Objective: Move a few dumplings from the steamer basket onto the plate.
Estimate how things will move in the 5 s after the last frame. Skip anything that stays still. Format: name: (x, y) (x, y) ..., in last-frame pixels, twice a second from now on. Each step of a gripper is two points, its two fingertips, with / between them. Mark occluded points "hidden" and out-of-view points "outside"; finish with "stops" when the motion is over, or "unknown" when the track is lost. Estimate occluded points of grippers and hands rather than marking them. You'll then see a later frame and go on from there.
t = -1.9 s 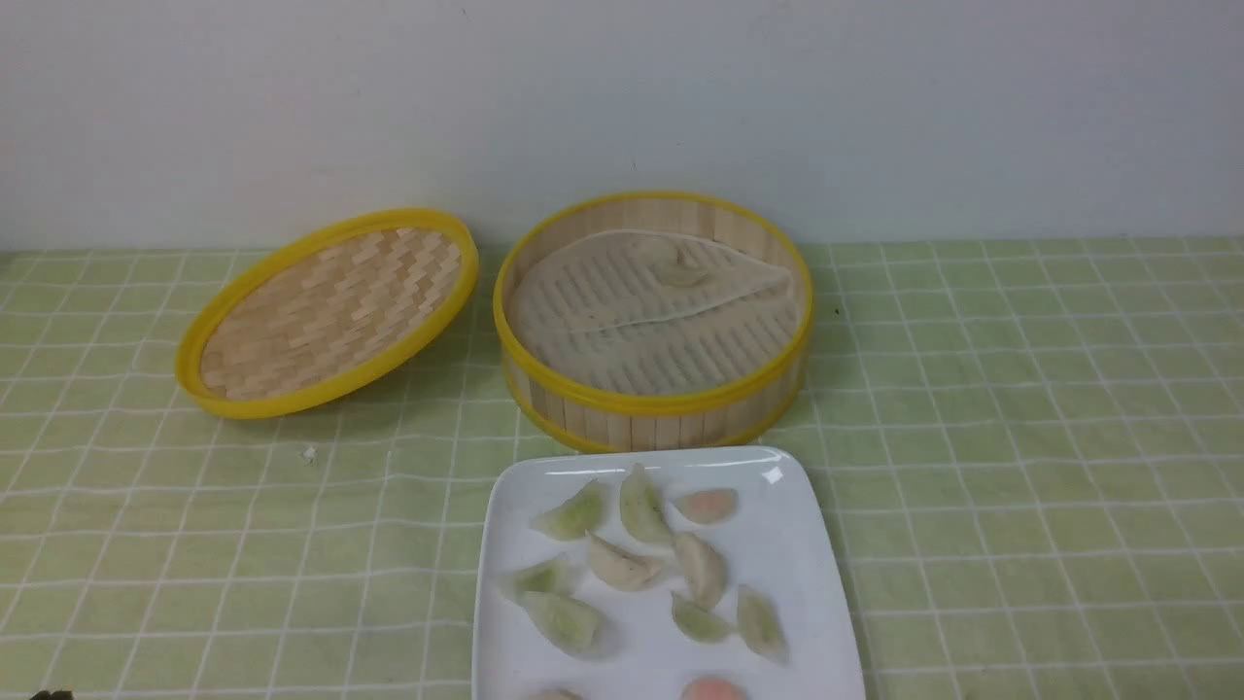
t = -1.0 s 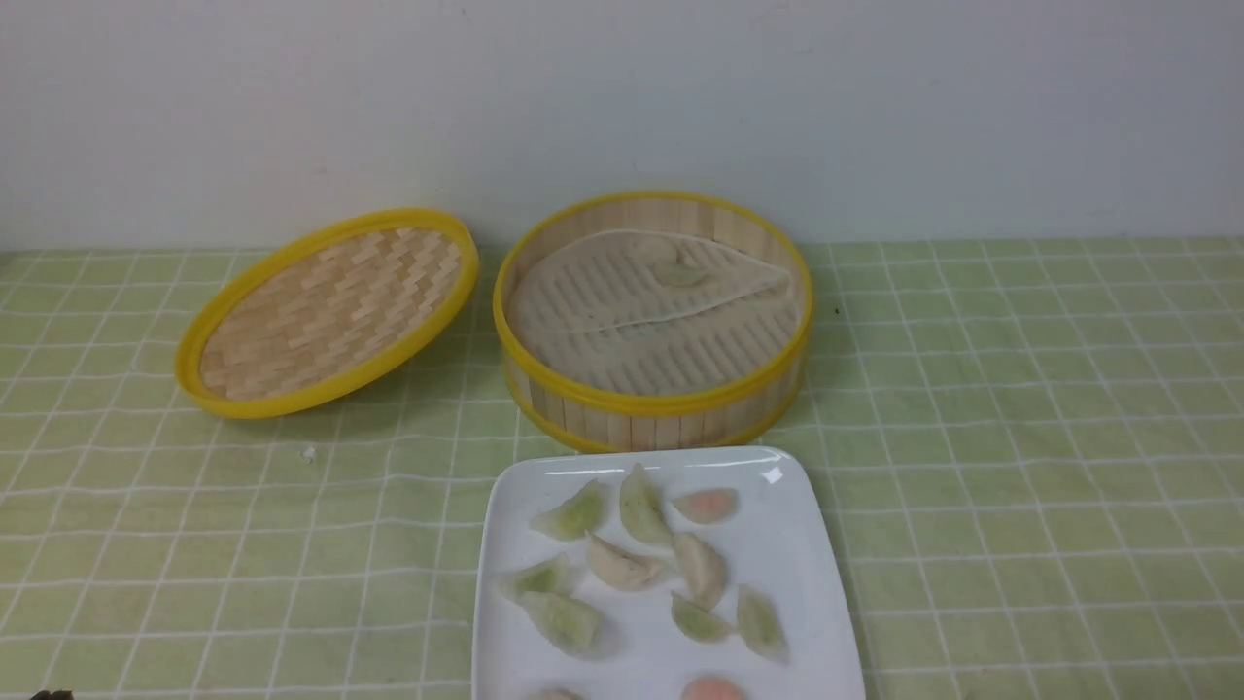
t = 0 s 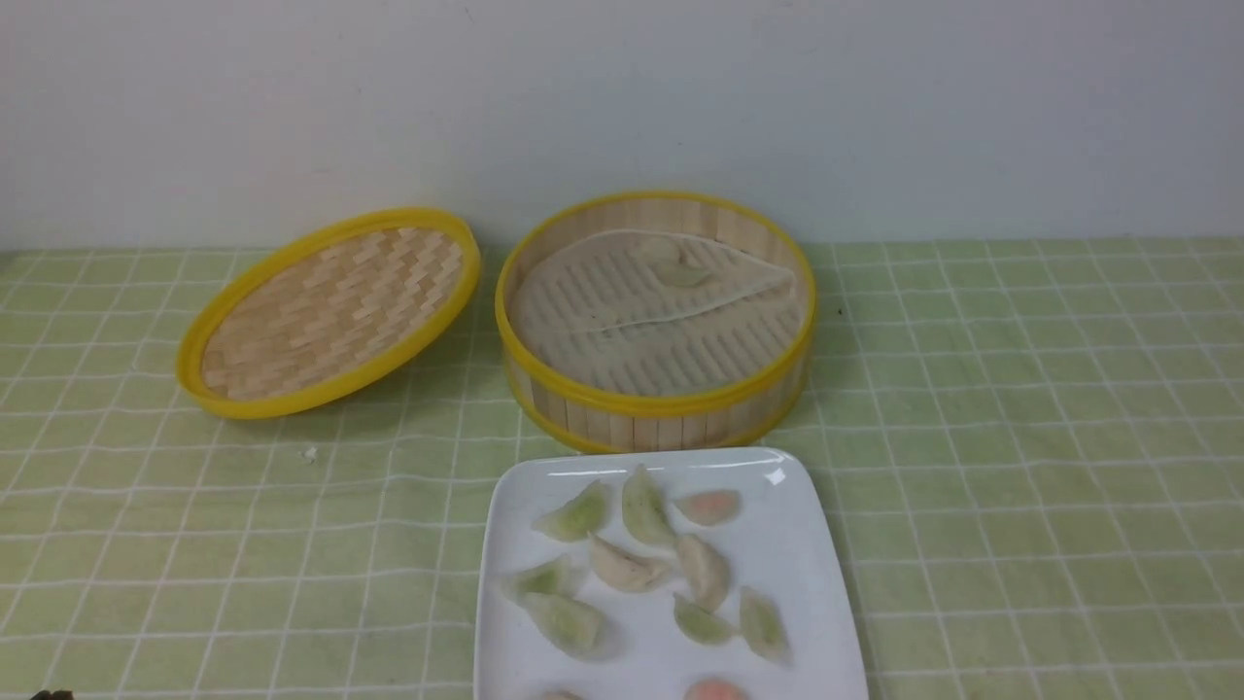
green dumpling: (682, 274) (682, 274) (682, 274) (682, 274) (683, 276) (688, 281) (688, 263) (701, 237) (744, 399) (752, 531) (770, 537)
robot's right gripper: outside (1161, 295)/(1161, 295) (828, 180)/(828, 180) (723, 204)/(726, 204) (678, 289)/(705, 273) (672, 277)/(709, 246) (679, 277)/(692, 266) (674, 185)/(692, 179) (740, 371)/(759, 363) (727, 531)/(750, 518) (725, 533)/(774, 505)

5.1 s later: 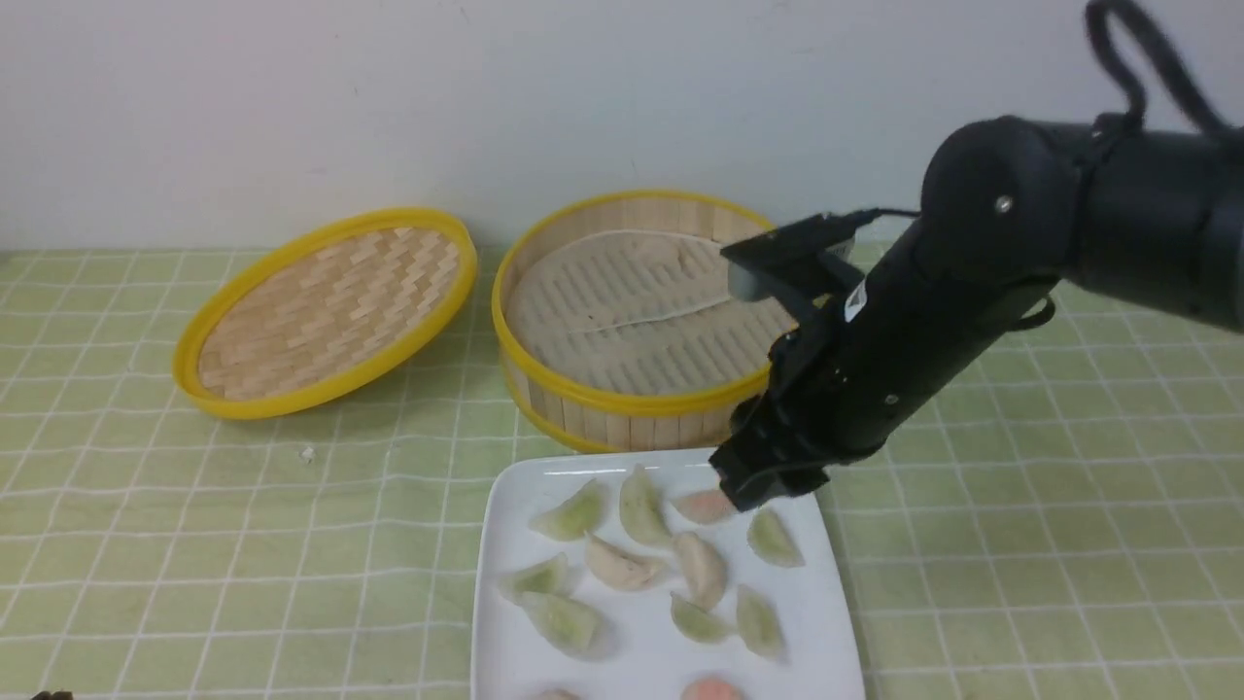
robot's left gripper: outside outside outside (238, 231)/(238, 231) (488, 97)/(488, 97) (637, 185)/(637, 185) (652, 213)/(655, 215) (635, 227)/(663, 254) (638, 232)/(670, 261) (646, 251)/(647, 252) (658, 217)/(660, 221)
robot's right gripper: (736, 495)/(768, 476) (897, 161)/(897, 161) (1117, 154)/(1117, 154) (1117, 218)/(1117, 218) (1104, 250)/(1104, 250) (1104, 263)/(1104, 263) (1104, 295)/(1104, 295) (1111, 302)/(1111, 302) (1112, 304)/(1112, 304) (1115, 321)/(1115, 321) (1126, 349)/(1126, 349)

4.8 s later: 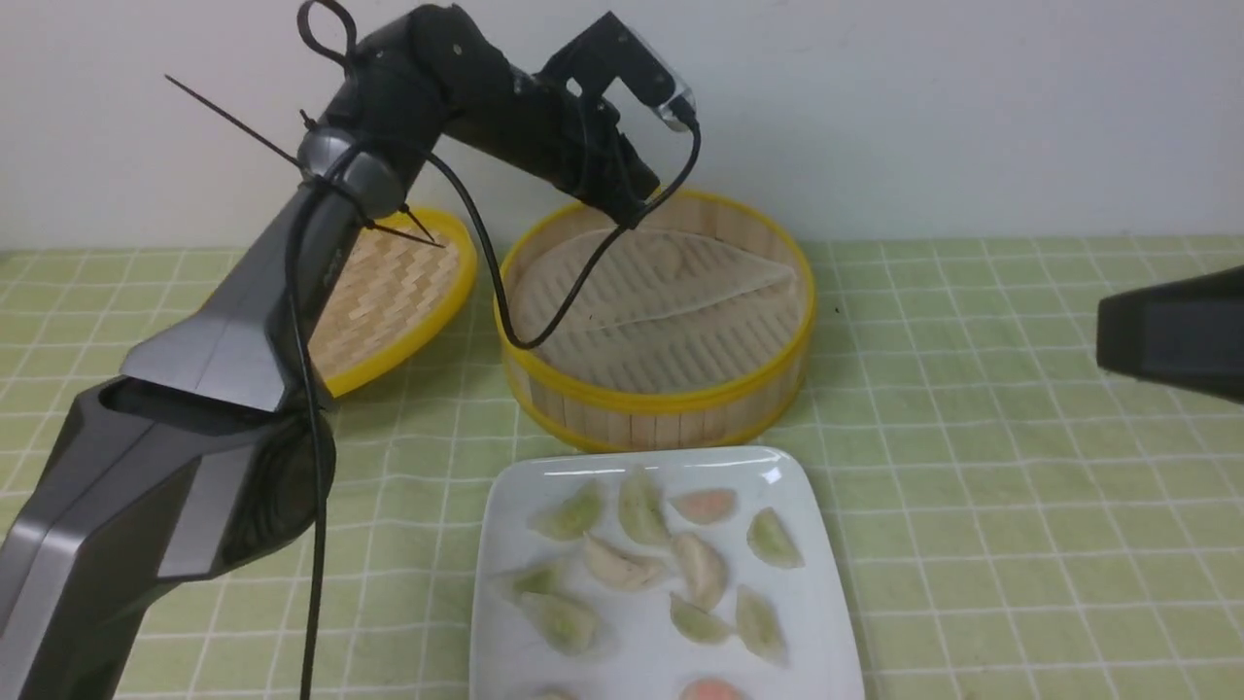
pale pink dumpling: (661, 257) hidden hidden hidden (604, 255) hidden hidden hidden hidden hidden hidden
robot's left gripper: (651, 188)/(651, 188) (664, 238)/(684, 274) (670, 247)/(687, 278) (613, 221)/(633, 251) (610, 111)/(610, 111) (595, 229)/(611, 243) (603, 253)/(626, 273) (590, 165)/(606, 181) (540, 125)/(566, 137) (569, 583)/(590, 605) (646, 585)/(695, 636)
robot's right gripper: (1122, 335)/(1122, 335) (1138, 349)/(1138, 349) (1146, 347)/(1146, 347) (1153, 383)/(1153, 383) (1145, 431)/(1145, 431) (1144, 471)/(1144, 471) (1139, 455)/(1139, 455) (1142, 454)/(1142, 454) (1181, 516)/(1181, 516) (1169, 460)/(1169, 460) (1158, 465)/(1158, 465)

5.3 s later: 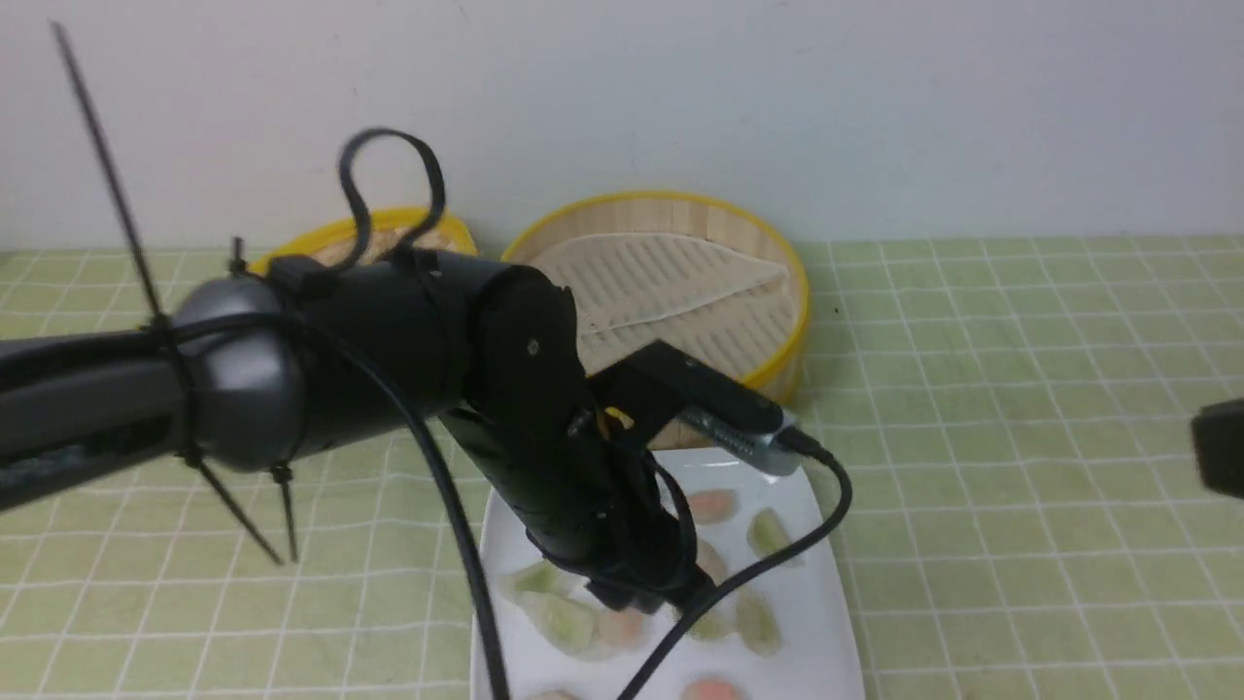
robot's left gripper: (630, 578)/(665, 607) (519, 444)/(519, 444) (324, 566)/(324, 566) (287, 587)/(287, 587) (287, 587)/(287, 587) (242, 536)/(242, 536) (99, 671)/(99, 671) outside stops
robot's right gripper: (1220, 451)/(1220, 451) outside outside outside outside outside outside outside outside outside outside

